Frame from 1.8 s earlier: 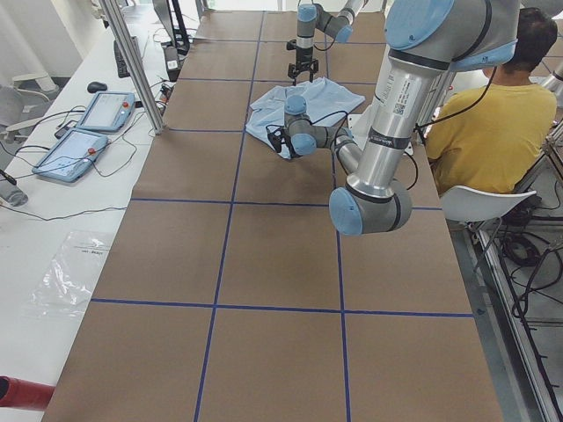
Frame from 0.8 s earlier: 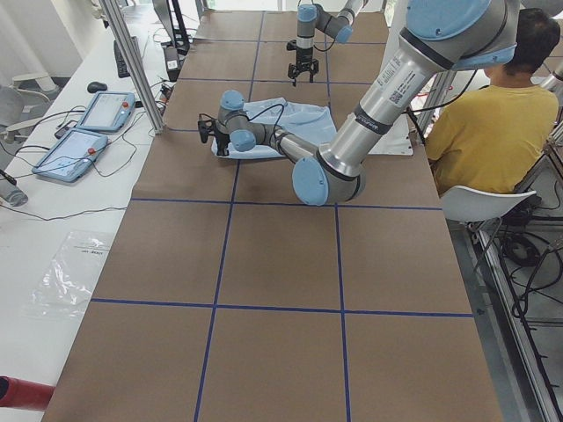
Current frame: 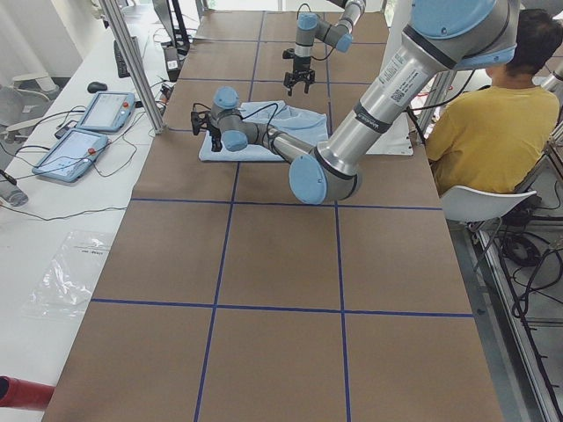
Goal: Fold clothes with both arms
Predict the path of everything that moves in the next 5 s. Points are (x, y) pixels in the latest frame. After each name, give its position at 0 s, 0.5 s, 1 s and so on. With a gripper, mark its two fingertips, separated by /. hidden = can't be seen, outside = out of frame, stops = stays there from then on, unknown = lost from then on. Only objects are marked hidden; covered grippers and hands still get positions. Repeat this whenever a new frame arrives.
robot's left gripper: (214, 150)/(212, 137) (229, 155)/(229, 134) (231, 169)/(233, 148) (230, 172)/(233, 151) (230, 174)/(233, 152) (231, 173)/(233, 152) (231, 172)/(233, 150) (232, 169)/(234, 148) (234, 170)/(236, 148) stops
robot's right gripper: (290, 96)/(306, 94) (303, 108)/(313, 102) (311, 120)/(311, 108) (307, 126)/(304, 112) (303, 130)/(299, 115) (300, 124)/(295, 109) (302, 110)/(297, 95) (306, 98)/(303, 83) (312, 110)/(316, 98) (315, 116)/(326, 108) (313, 115)/(326, 111)

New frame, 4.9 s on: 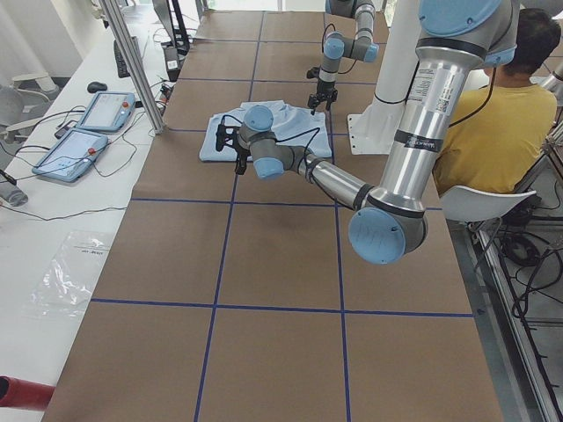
robot's left gripper: (237, 170)/(239, 149) (239, 167)/(239, 145) (239, 167)/(239, 145) (239, 167)/(239, 144) (239, 166)/(239, 144) (256, 156)/(253, 134) (295, 149)/(287, 130) (324, 156)/(314, 139) (334, 159)/(325, 145) (334, 158)/(328, 150) (331, 151)/(331, 151)
robot's right gripper: (313, 115)/(327, 111) (312, 116)/(325, 113) (314, 116)/(326, 113) (315, 116)/(325, 113) (321, 115)/(321, 115) (323, 113)/(323, 113) (324, 112)/(324, 112) stops

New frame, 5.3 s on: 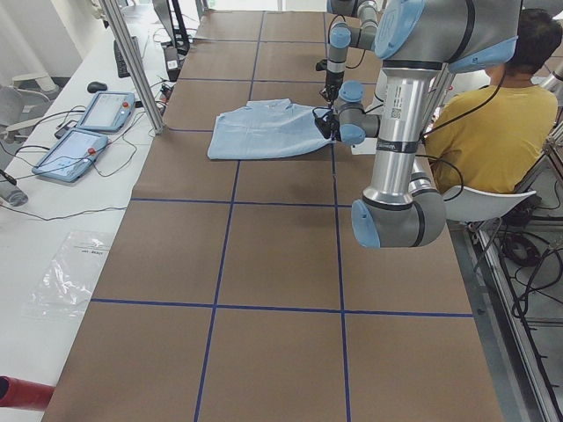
light blue shirt: (271, 131) (269, 130) (268, 129) (263, 129) (258, 129) (254, 129) stops
robot's left gripper: (333, 139)/(333, 139) (338, 124)/(338, 123) (314, 119)/(314, 119) (281, 123)/(281, 123) (257, 127)/(257, 127) (233, 137)/(233, 137) (224, 144)/(224, 144) (223, 149)/(221, 145) (218, 150)/(215, 144) (215, 158)/(215, 151) (204, 193)/(207, 185)
robot's right gripper: (330, 108)/(330, 108) (333, 96)/(333, 96) (317, 90)/(317, 90) (287, 92)/(287, 92) (259, 100)/(259, 100) (242, 105)/(242, 105) (234, 106)/(234, 106) (231, 108)/(233, 108) (221, 104)/(234, 102) (228, 88)/(242, 83) (236, 56)/(246, 50)

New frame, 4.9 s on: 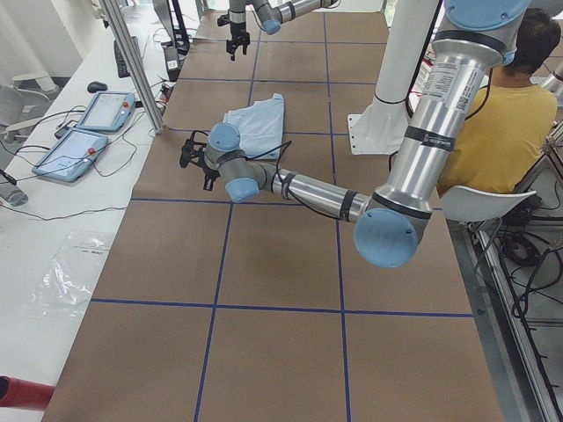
robot's left gripper: (207, 185)/(210, 177) (184, 226)/(192, 215) (183, 261)/(202, 237) (197, 271)/(216, 245) (228, 288)/(243, 260) (235, 291)/(250, 263) (233, 286)/(249, 258) (235, 287)/(250, 259) (231, 291)/(246, 263) (241, 300)/(254, 270) (247, 303)/(258, 273)
robot's right gripper: (234, 61)/(245, 56) (249, 39)/(254, 31) (269, 19)/(271, 11) (283, 15)/(285, 7) (287, 12)/(287, 4) stops

